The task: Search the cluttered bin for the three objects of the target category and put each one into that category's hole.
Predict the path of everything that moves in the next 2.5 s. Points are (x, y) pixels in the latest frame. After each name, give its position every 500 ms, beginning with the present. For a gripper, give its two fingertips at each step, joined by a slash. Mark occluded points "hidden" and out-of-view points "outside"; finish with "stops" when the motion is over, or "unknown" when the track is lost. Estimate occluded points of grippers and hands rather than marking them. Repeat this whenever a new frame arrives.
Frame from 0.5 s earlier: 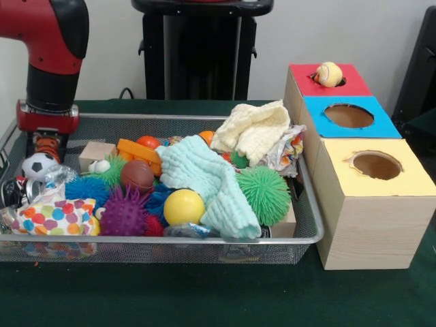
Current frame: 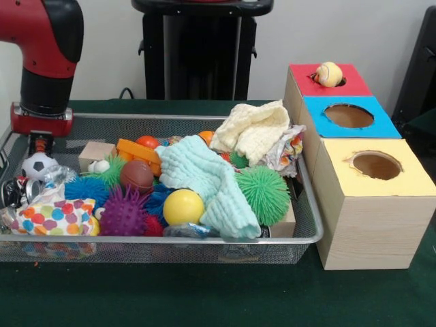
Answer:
orange striped tiger toy: (41, 149) (42, 148) (50, 141) (84, 118) (129, 90) (159, 75)
gripper: (38, 166)/(33, 166) (37, 166)/(35, 166) (46, 154)/(44, 154) (79, 132)/(77, 132) (122, 105)/(120, 105) (176, 84)/(174, 84)

